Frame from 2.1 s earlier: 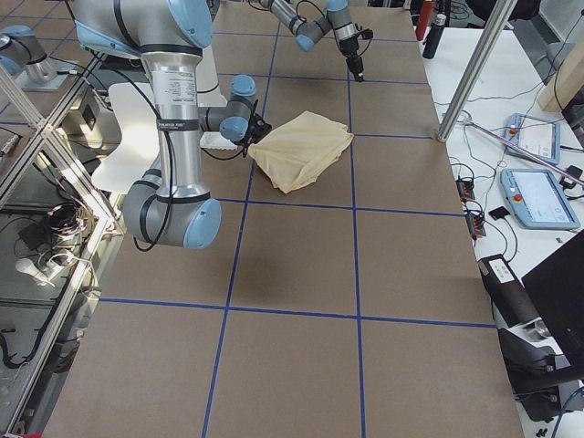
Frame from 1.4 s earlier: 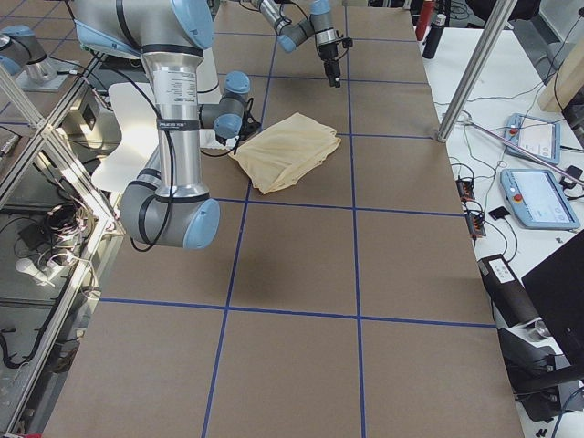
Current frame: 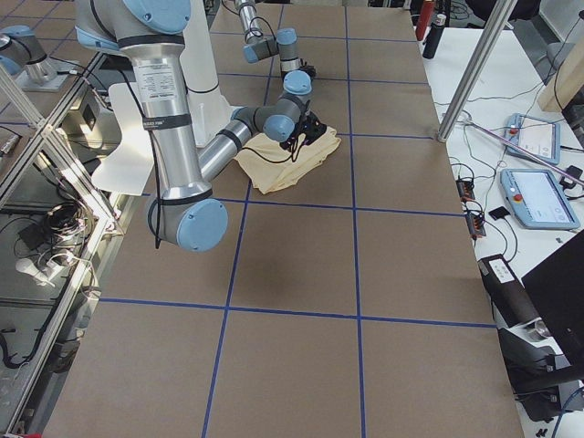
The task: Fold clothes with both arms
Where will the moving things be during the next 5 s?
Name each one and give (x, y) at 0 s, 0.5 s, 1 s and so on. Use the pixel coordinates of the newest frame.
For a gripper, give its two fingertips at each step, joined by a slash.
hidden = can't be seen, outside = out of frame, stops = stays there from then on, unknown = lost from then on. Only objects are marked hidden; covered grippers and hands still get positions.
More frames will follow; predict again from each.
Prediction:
pale yellow garment: (287, 152) (289, 151) (291, 150) (296, 147) (310, 138) (323, 129) (330, 125) stops
robot's left gripper: (295, 111)/(299, 115) (298, 114)/(302, 117) (302, 116)/(302, 116) (322, 106)/(322, 106) (358, 99)/(358, 99) (373, 96)/(375, 98) (365, 82)/(367, 86) (361, 78)/(364, 81) stops
robot's right gripper: (307, 137)/(290, 150) (307, 138)/(290, 151) (307, 139)/(290, 152) (307, 139)/(290, 153) (309, 138)/(292, 152) (312, 129)/(297, 143) (302, 128)/(286, 141) (301, 130)/(286, 142) (299, 133)/(285, 145) (297, 136)/(286, 145) (293, 140)/(290, 142)

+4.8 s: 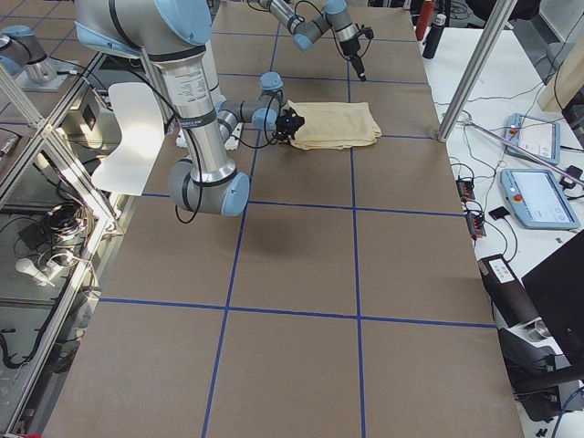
pale yellow garment: (330, 125) (330, 125) (330, 125) (329, 126) (328, 127) (328, 127) (328, 127) (328, 127) (324, 127) (319, 128) (318, 128)
robot's left gripper: (361, 78)/(364, 81) (361, 78)/(364, 81) (337, 77)/(342, 78) (303, 85)/(310, 86) (294, 91)/(302, 92) (288, 98)/(296, 99) (280, 102)/(287, 104) (279, 104)/(283, 106) (281, 103)/(282, 103) (266, 89)/(266, 89) (286, 80)/(286, 80)
robot's right gripper: (296, 138)/(287, 144) (292, 140)/(291, 140) (290, 138)/(290, 139) (288, 138)/(288, 139) (288, 139)/(288, 139) (288, 139)/(288, 139) (288, 139)/(287, 139) (288, 139)/(287, 139) (288, 138)/(287, 139) (277, 131)/(276, 131) (292, 123)/(292, 124)

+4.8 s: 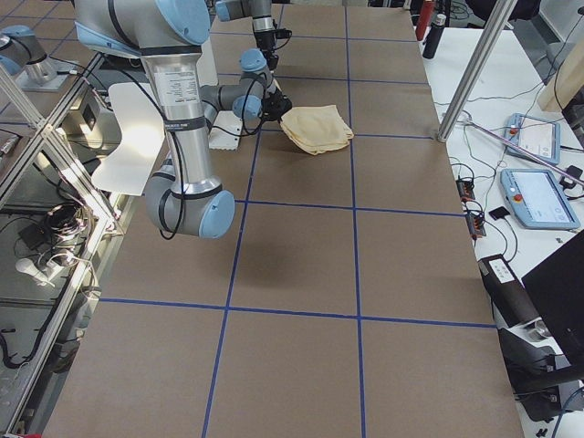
robot's left gripper: (271, 82)/(271, 82) (312, 85)/(312, 85) (338, 94)/(339, 94) (351, 89)/(358, 92) (349, 79)/(354, 82) (350, 48)/(347, 53) (346, 5)/(338, 11) outside/(332, 2) outside/(333, 2) stops
robot's right gripper: (280, 122)/(280, 122) (316, 131)/(315, 131) (346, 139)/(345, 140) (383, 133)/(372, 142) (388, 145)/(374, 161) (385, 183)/(377, 204) (363, 235)/(362, 262) (345, 266)/(347, 296) (334, 277)/(338, 308) (322, 259)/(325, 289) (314, 259)/(316, 290)

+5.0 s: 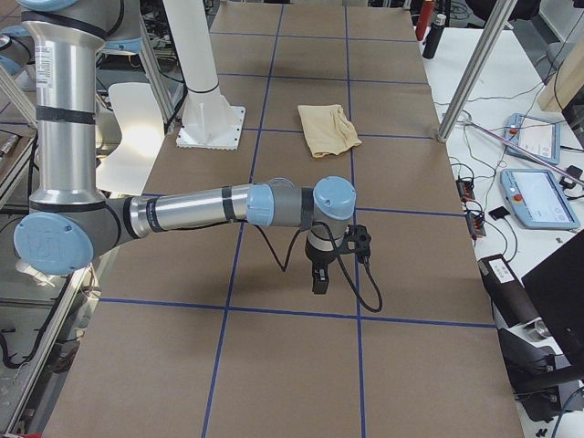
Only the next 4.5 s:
robot's right gripper: (314, 259)/(316, 290) (316, 257)/(318, 288) (316, 254)/(318, 285) (314, 250)/(316, 281) (313, 250)/(314, 281) (314, 244)/(317, 275) (316, 241)/(319, 272) (319, 240)/(323, 271) (318, 247)/(322, 278) (315, 260)/(317, 290)

